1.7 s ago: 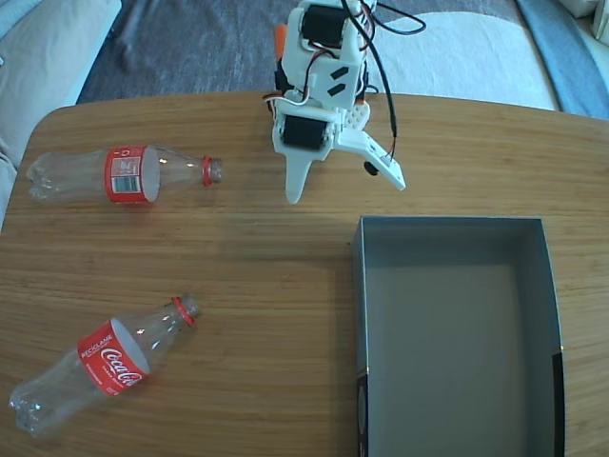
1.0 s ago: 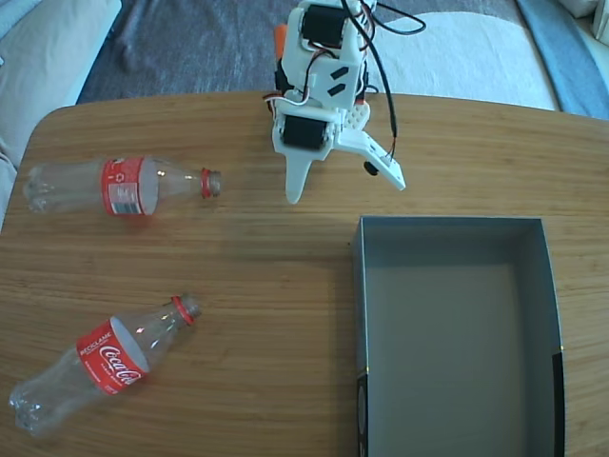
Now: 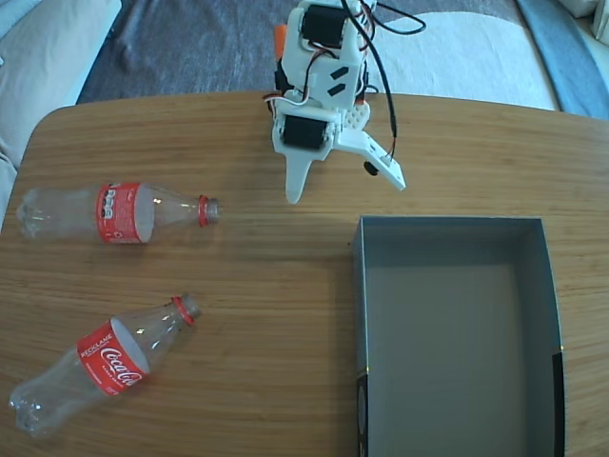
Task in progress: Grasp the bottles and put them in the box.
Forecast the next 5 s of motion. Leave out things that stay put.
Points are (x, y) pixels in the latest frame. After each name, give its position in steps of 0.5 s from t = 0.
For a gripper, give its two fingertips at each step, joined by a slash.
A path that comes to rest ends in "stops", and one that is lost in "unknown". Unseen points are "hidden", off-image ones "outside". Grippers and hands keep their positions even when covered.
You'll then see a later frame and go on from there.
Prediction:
clear Coca-Cola bottle: (114, 212) (118, 192) (120, 181) (119, 185) (118, 189) (114, 212) (114, 211) (116, 199) (118, 189) stops
gripper: (296, 200)/(296, 200) (296, 200)/(296, 200) (296, 200)/(296, 200) (293, 197)/(293, 197) (289, 195)/(289, 195) (278, 229)/(278, 229) (251, 256)/(252, 257) (209, 260)/(209, 260) (176, 249)/(207, 284) (164, 283)/(202, 330) (161, 297)/(200, 346)

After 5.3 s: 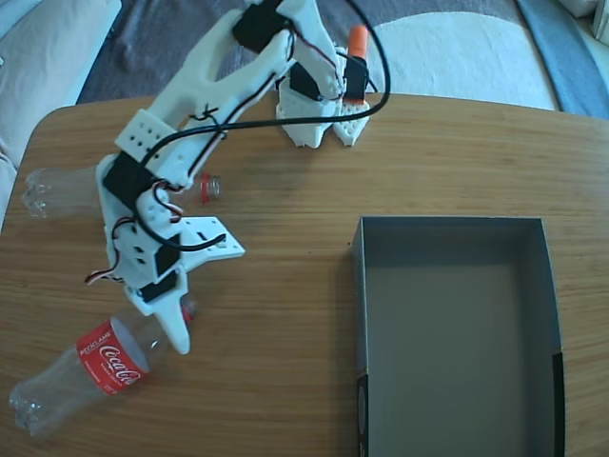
clear Coca-Cola bottle: (102, 368) (102, 368) (102, 368) (102, 368) (102, 368) (102, 368) (101, 367) (99, 364) (94, 360) (88, 355) (106, 366)
clear Coca-Cola bottle: (118, 190) (118, 189) (118, 189) (118, 193) (117, 198) (117, 200) (119, 186) (120, 179) (118, 188) (116, 203) (115, 210)
gripper: (146, 306)/(181, 355) (141, 314)/(176, 364) (154, 312)/(190, 361) (159, 307)/(194, 355) (159, 307)/(195, 355) (158, 308)/(194, 356) (158, 308)/(194, 356) (156, 307)/(181, 343) (156, 308)/(169, 325) (157, 307)/(168, 322) (178, 302)/(190, 317)

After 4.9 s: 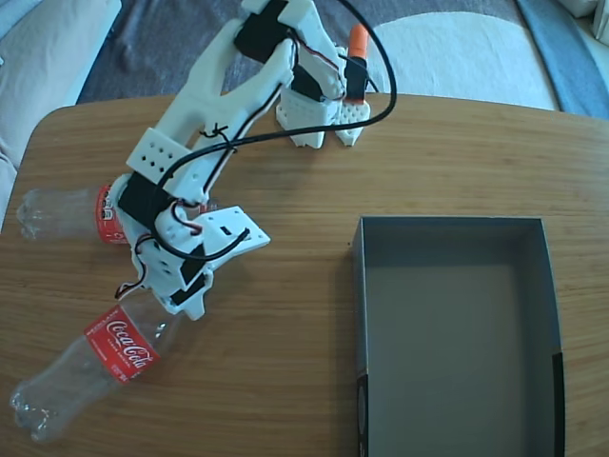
clear Coca-Cola bottle: (104, 360) (114, 384) (180, 393) (332, 381) (483, 369) (464, 371) (445, 367) (430, 360) (423, 362) (418, 370) (415, 374)
clear Coca-Cola bottle: (114, 213) (117, 199) (118, 192) (117, 197) (116, 201) stops
gripper: (177, 301)/(189, 315) (196, 310)/(210, 327) (271, 310)/(292, 325) (382, 293)/(410, 300) (452, 270)/(477, 270) (444, 278)/(467, 278) (431, 273)/(453, 275) (418, 262)/(439, 264) (419, 271)/(440, 273) (412, 279)/(433, 281) (409, 287)/(430, 289)

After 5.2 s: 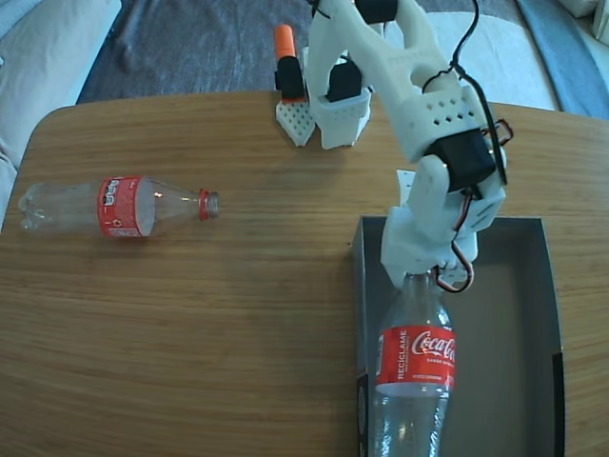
clear Coca-Cola bottle: (414, 376) (416, 374) (423, 373) stops
gripper: (405, 288)/(426, 290) (402, 287)/(438, 292) (382, 295)/(424, 305) (343, 295)/(386, 319) (287, 288)/(303, 331) (264, 238)/(269, 281) (269, 184)/(270, 232) (246, 171)/(247, 229) (228, 167)/(230, 222) (229, 170)/(220, 224) (225, 163)/(217, 215)

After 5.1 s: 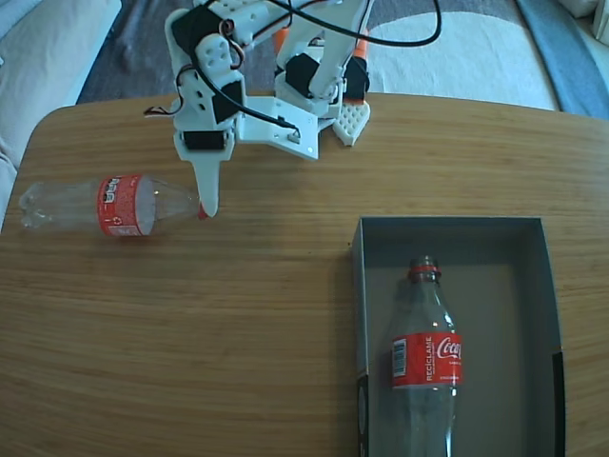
clear Coca-Cola bottle: (115, 205) (115, 207) (115, 208) (115, 206) (114, 213) (115, 209) (116, 205) (116, 202) (117, 202) (113, 209) (93, 225)
gripper: (219, 162)/(213, 214) (203, 173)/(195, 226) (191, 184)/(185, 235) (188, 192)/(182, 244) (195, 196)/(190, 249) (198, 199)/(194, 251) (201, 201)/(197, 252) (204, 201)/(200, 249) (206, 203)/(204, 231) (206, 207)/(205, 227) (189, 217)/(188, 233)

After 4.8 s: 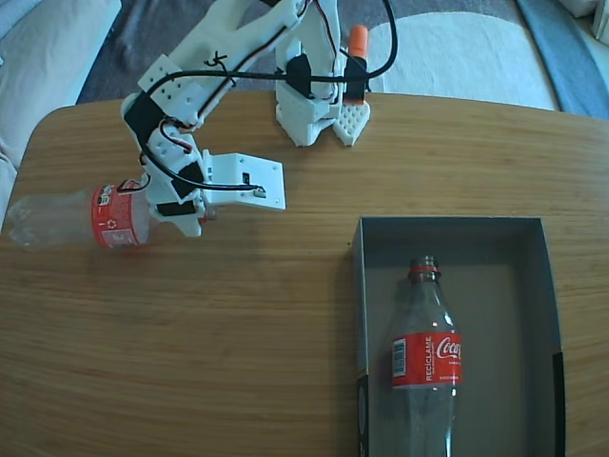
clear Coca-Cola bottle: (108, 216) (76, 235) (62, 316) (330, 400) (538, 367) (571, 345) (537, 354) (524, 356) (526, 352) (529, 348) (530, 347)
gripper: (199, 212)/(199, 228) (179, 228)/(179, 245) (189, 293)/(198, 312) (405, 323)/(431, 331) (525, 267)/(547, 266) (534, 253)/(553, 251) (501, 253)/(519, 253) (503, 273)/(522, 273) (492, 252)/(511, 253) stops

